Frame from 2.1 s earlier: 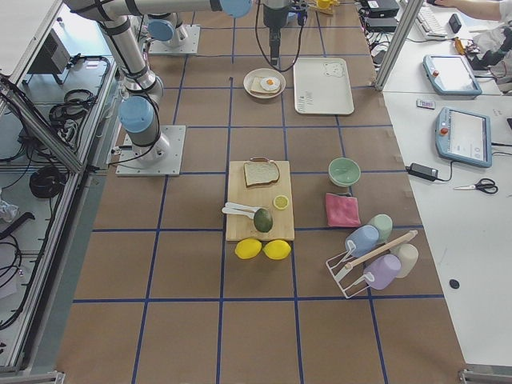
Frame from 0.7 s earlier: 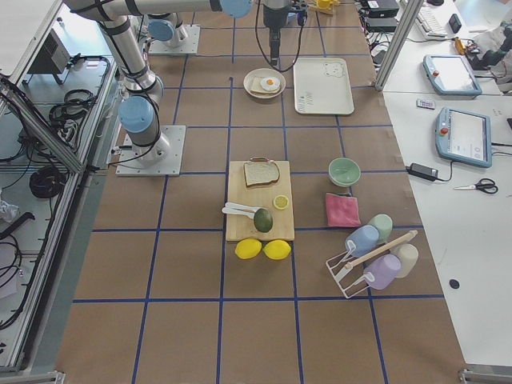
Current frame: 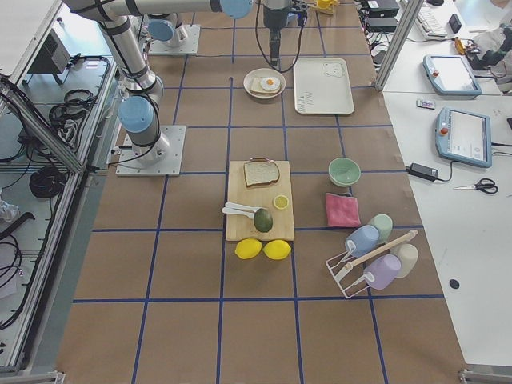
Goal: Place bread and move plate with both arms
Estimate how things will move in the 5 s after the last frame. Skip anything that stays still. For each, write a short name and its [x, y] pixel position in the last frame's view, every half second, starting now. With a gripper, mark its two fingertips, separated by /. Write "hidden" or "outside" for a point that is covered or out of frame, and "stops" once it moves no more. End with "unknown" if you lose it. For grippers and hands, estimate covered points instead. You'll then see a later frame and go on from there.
robot's right gripper: [274, 50]/[274, 66] [274, 49]/[274, 65] [274, 49]/[274, 65] [274, 49]/[273, 65] [274, 52]/[274, 68] [275, 72]/[273, 88] [274, 98]/[271, 114] [276, 125]/[274, 140] [276, 145]/[274, 157] [274, 153]/[272, 163] [273, 157]/[271, 166]

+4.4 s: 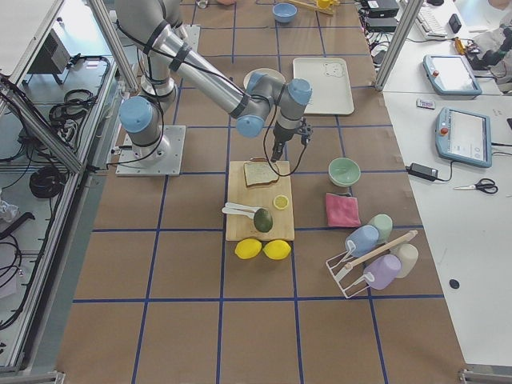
bread slice with brown crust: [262, 174] [262, 174] [262, 174] [262, 173] [262, 172] [262, 171] [262, 167] [268, 147] [270, 124] [267, 100] [261, 76]
robot's right gripper: [274, 152]/[272, 162] [273, 156]/[271, 166] [273, 158]/[272, 167] [275, 161]/[273, 169] [274, 165]/[273, 166] [272, 162]/[272, 163] [272, 154]/[272, 155] [277, 134]/[277, 135] [282, 101]/[282, 102] [281, 73]/[280, 73] [272, 57]/[271, 57]

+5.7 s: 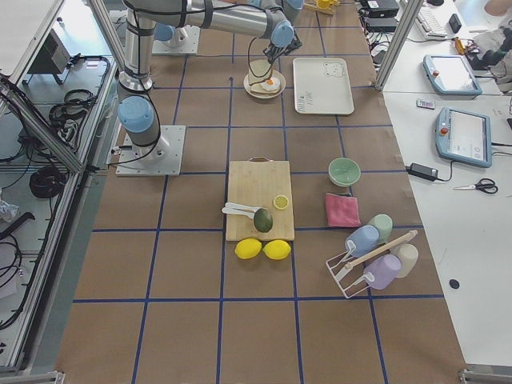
bread slice with brown crust: [260, 73] [263, 77] [266, 80] [267, 82] [267, 82] [267, 82] [267, 82] [267, 82] [267, 82] [272, 79] [284, 73]
round cream plate: [264, 83] [264, 83] [264, 83] [264, 83] [264, 83] [264, 83] [264, 83] [264, 83] [264, 83] [269, 81] [280, 74]
pale bread slice: [264, 86] [264, 86] [264, 86] [264, 86] [264, 86] [264, 86] [264, 86] [264, 86] [264, 86] [269, 83] [281, 77]
robot's left gripper: outside outside outside outside outside [276, 10]/[279, 20] [275, 40]/[279, 50] [268, 58]/[272, 67] [264, 66]/[266, 73] [265, 70]/[266, 70] [274, 62]/[274, 63]
robot's right gripper: [270, 62]/[270, 62] [274, 68]/[274, 68] [284, 70]/[280, 73] [293, 64]/[282, 75] [284, 63]/[278, 76] [278, 64]/[274, 77] [275, 52]/[274, 68] [273, 49]/[273, 65] [277, 52]/[276, 68] [281, 56]/[280, 72] [281, 57]/[279, 73]

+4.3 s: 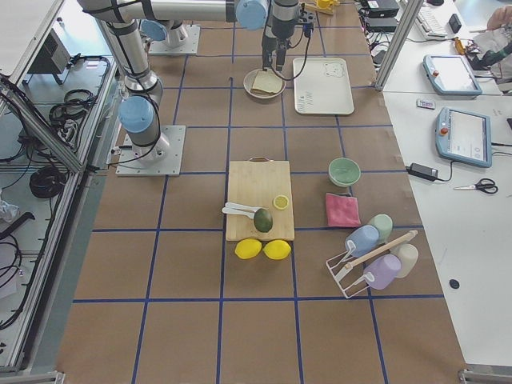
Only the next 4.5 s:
bread slice with brown crust: [267, 82] [279, 75] [292, 69] [309, 70] [318, 75] [323, 81] stops
round cream plate: [264, 83] [276, 77] [288, 70] [305, 70] [315, 76] [320, 82] stops
pale bread slice: [264, 86] [277, 79] [289, 73] [307, 74] [316, 79] [321, 85] stops
robot's left gripper: [265, 70]/[265, 71] [269, 66]/[269, 67] [283, 56]/[283, 57] [301, 54]/[302, 54] [313, 65]/[313, 65] [314, 67]/[315, 69] [306, 45]/[311, 51] [287, 13]/[292, 20] outside outside

